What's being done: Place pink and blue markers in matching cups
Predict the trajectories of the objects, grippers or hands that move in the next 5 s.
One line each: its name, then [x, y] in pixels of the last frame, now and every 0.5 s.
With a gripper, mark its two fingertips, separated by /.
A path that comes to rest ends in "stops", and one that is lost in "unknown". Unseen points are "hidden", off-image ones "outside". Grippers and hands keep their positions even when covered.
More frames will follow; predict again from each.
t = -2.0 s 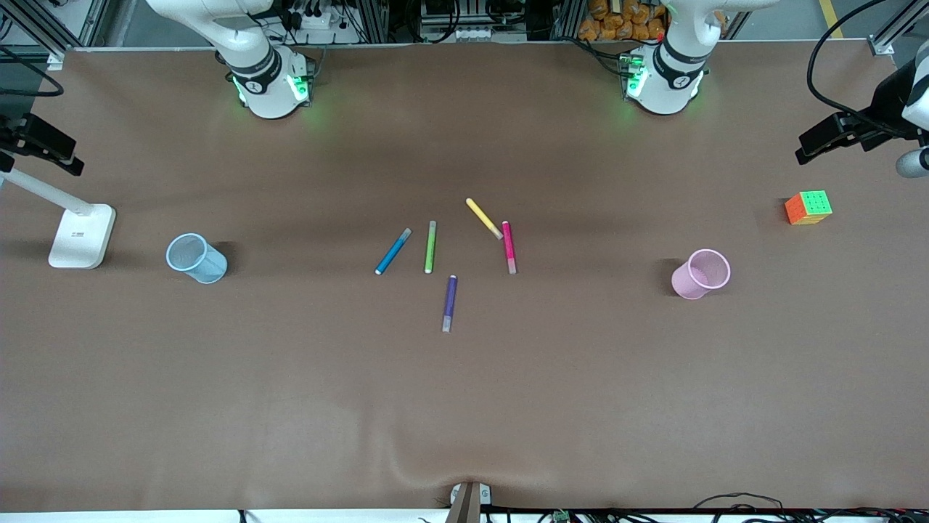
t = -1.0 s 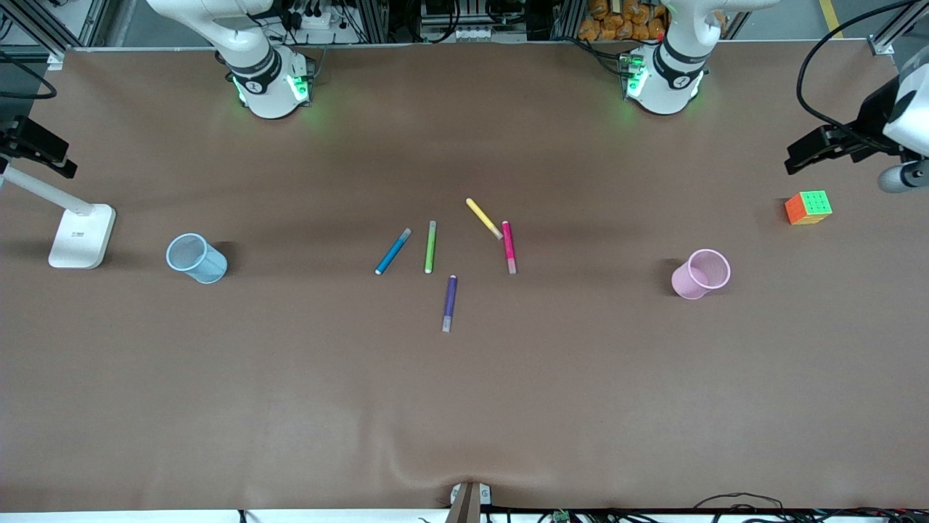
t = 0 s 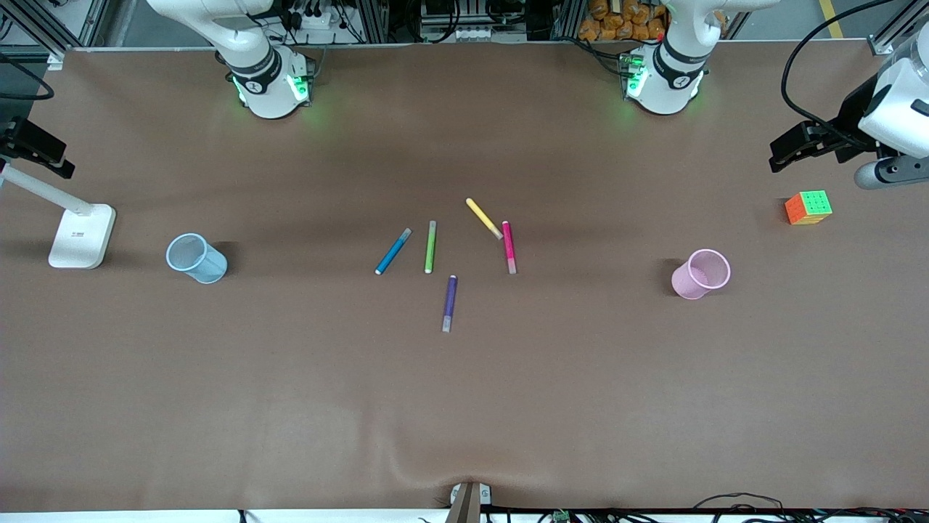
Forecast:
robot's left gripper: [777, 169]/[838, 159] [779, 171]/[839, 161] [780, 171]/[841, 161] [781, 169]/[842, 158] [774, 173]/[834, 162] [766, 179]/[825, 169] [723, 199]/[779, 193] [664, 207]/[717, 203] [604, 220]/[649, 218] [556, 228]/[598, 229] [519, 243]/[558, 239]

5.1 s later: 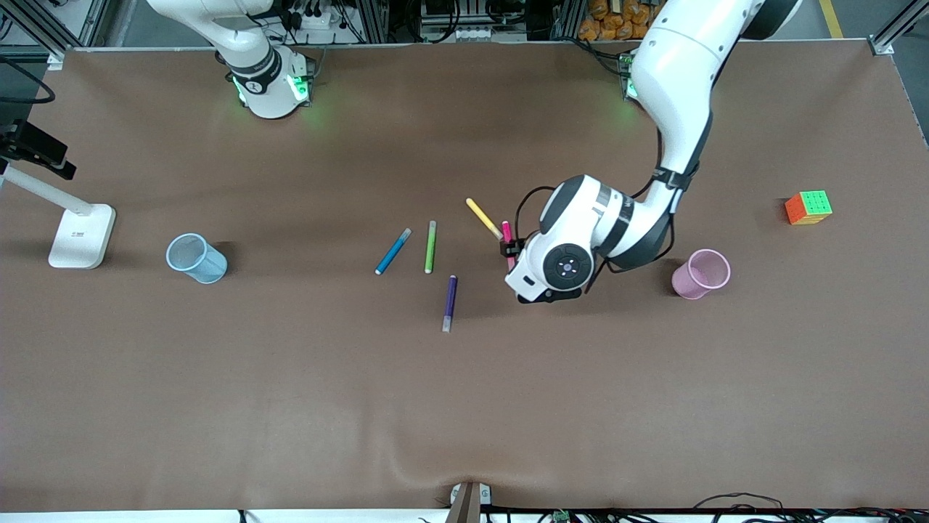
pink marker: [508, 247] [508, 247] [508, 247] [507, 247] [505, 248] [521, 265] [636, 287] [701, 277] [744, 273] [730, 278] [726, 275]
robot's left gripper: [515, 244]/[553, 240] [506, 262]/[537, 256] [498, 269]/[526, 262] [499, 266]/[519, 261] [506, 265]/[512, 264] [524, 283]/[531, 281] [647, 310]/[655, 307] [716, 299]/[724, 296] [760, 290]/[768, 286] [746, 292]/[753, 289] [735, 286]/[742, 283]
robot's right gripper: [6, 169]/[71, 174] [3, 169]/[67, 174] [3, 169]/[67, 174] [3, 169]/[67, 174] [3, 169]/[67, 174] [3, 169]/[67, 174] [13, 173]/[77, 177] [107, 240]/[164, 238] [169, 287]/[220, 284] [250, 288]/[294, 294] [299, 272]/[341, 285]

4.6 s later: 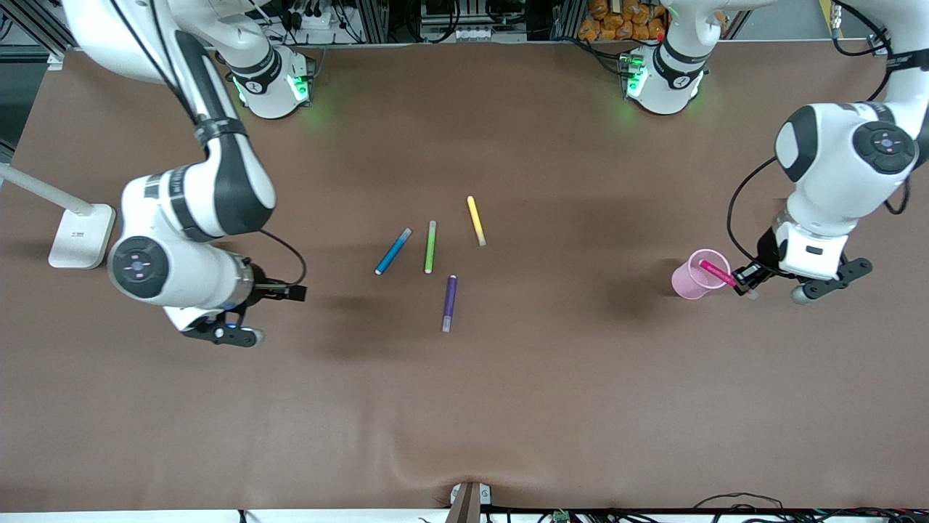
pink marker: [729, 279] [726, 275] [722, 272] [711, 273] stops
blue marker: [393, 251] [393, 251] [393, 251] [393, 251] [393, 251] [393, 251] [393, 251] [393, 251] [379, 251] [349, 249] [306, 246]
robot's left gripper: [743, 292]/[750, 288] [736, 286]/[743, 282] [735, 284]/[741, 280] [728, 287]/[740, 281] [731, 292]/[768, 273] [737, 279]/[782, 259] [739, 260]/[791, 247] [746, 223]/[804, 212] [743, 197]/[800, 191] [776, 186]/[834, 183] [778, 186]/[836, 183]
robot's right gripper: [256, 287]/[299, 294] [305, 272]/[346, 285] [339, 264]/[377, 280] [349, 258]/[385, 274] [359, 257]/[393, 272] [360, 253]/[388, 265] [379, 241]/[401, 251] [392, 239]/[406, 245] [397, 242]/[403, 245] [372, 240]/[378, 243] [304, 239]/[311, 241]

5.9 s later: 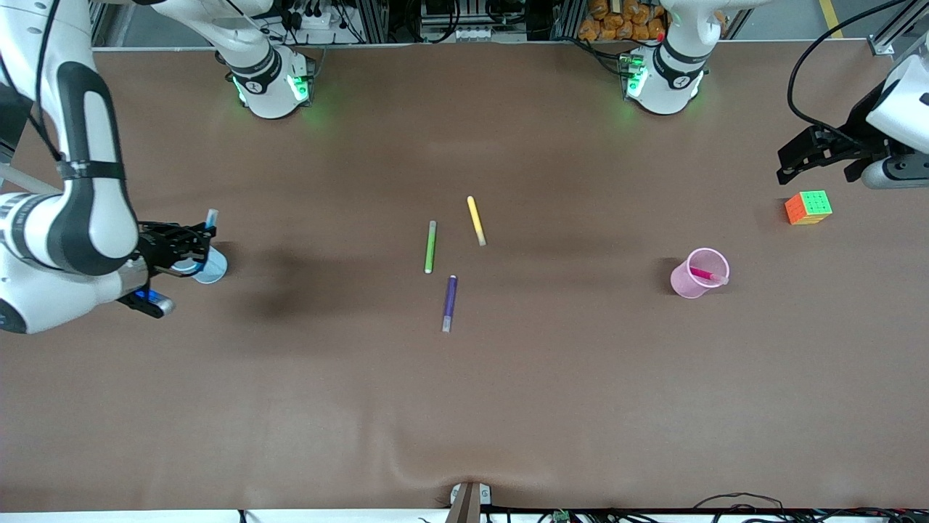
blue marker: [206, 237] [196, 233] [186, 230] [194, 230] [195, 241] [195, 253] stops
robot's left gripper: [785, 182]/[848, 178] [789, 172]/[853, 168] [793, 171]/[856, 166] [798, 172]/[860, 166] [795, 169]/[857, 163] [792, 169]/[854, 163] [790, 169]/[852, 163] [790, 167]/[853, 162] stops
robot's right gripper: [206, 226]/[212, 229] [183, 221]/[189, 224] [184, 217]/[189, 220] [192, 217]/[197, 219] [188, 216]/[199, 223] [171, 223]/[200, 239] [160, 253]/[195, 265] [121, 277]/[161, 282] [64, 232]/[120, 232] [20, 174]/[85, 177] [29, 148]/[92, 151]

